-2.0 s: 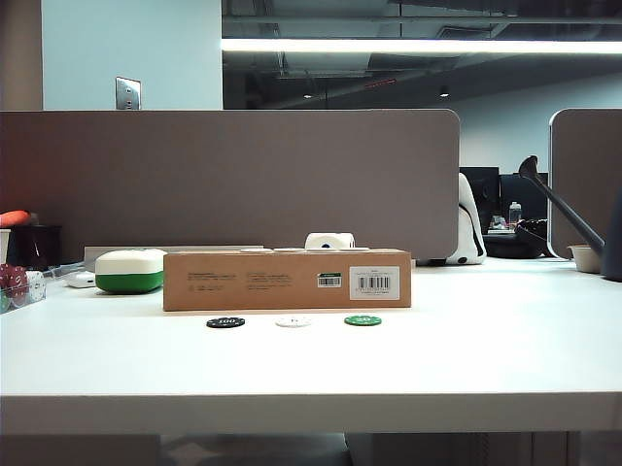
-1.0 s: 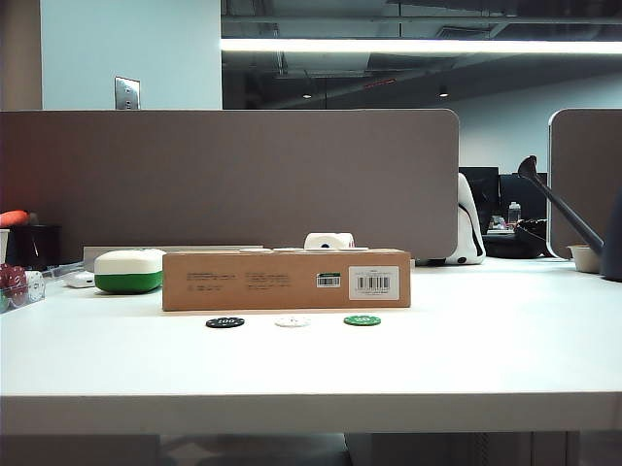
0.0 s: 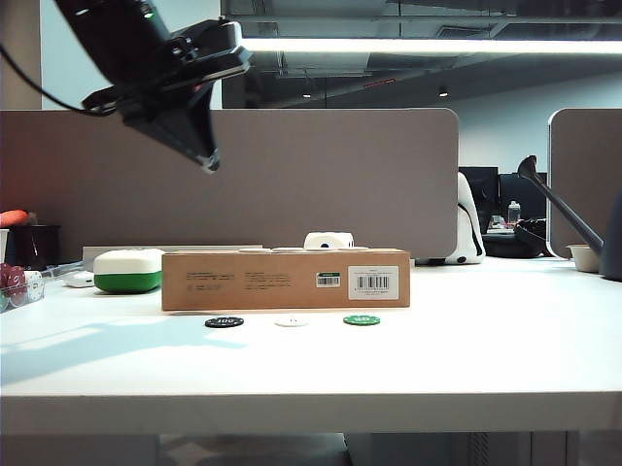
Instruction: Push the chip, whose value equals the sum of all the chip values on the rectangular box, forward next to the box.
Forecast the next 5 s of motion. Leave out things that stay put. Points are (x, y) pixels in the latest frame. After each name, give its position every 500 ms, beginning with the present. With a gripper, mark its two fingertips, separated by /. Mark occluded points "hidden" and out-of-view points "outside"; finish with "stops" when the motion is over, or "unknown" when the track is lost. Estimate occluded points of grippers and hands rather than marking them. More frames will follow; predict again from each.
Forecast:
robot's left gripper: (211, 174)/(211, 174) (273, 149)/(273, 149) (262, 159)/(262, 159) (254, 160)/(254, 160) stops
robot's right gripper: outside outside outside outside outside (431, 202)/(431, 202) (393, 327)/(393, 327) (367, 316)/(367, 316) (363, 325)/(363, 325) (358, 322)/(358, 322) (362, 318)/(362, 318)

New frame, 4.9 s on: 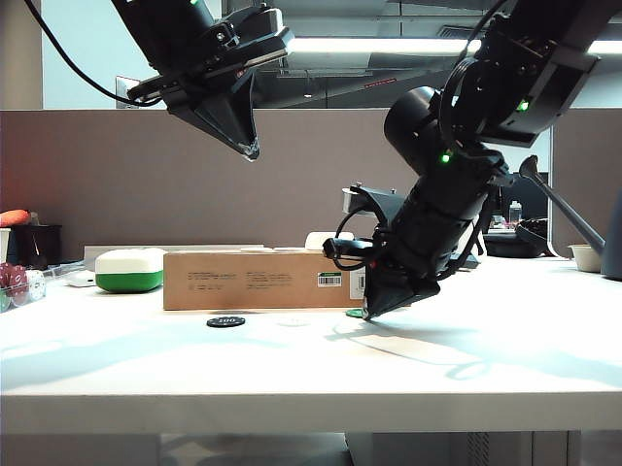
robot's left gripper: (256, 157)/(256, 157) (256, 157)/(256, 157) (256, 157)/(256, 157) (256, 157)/(256, 157) (256, 157)/(256, 157) (256, 157)/(256, 157) (256, 157)/(256, 157) (256, 157)/(256, 157) (222, 24)/(222, 24) outside outside
robot's right gripper: (364, 318)/(364, 318) (361, 315)/(361, 315) (358, 311)/(358, 311) (370, 282)/(370, 282) (384, 221)/(384, 221) (442, 200)/(442, 200) outside outside outside stops

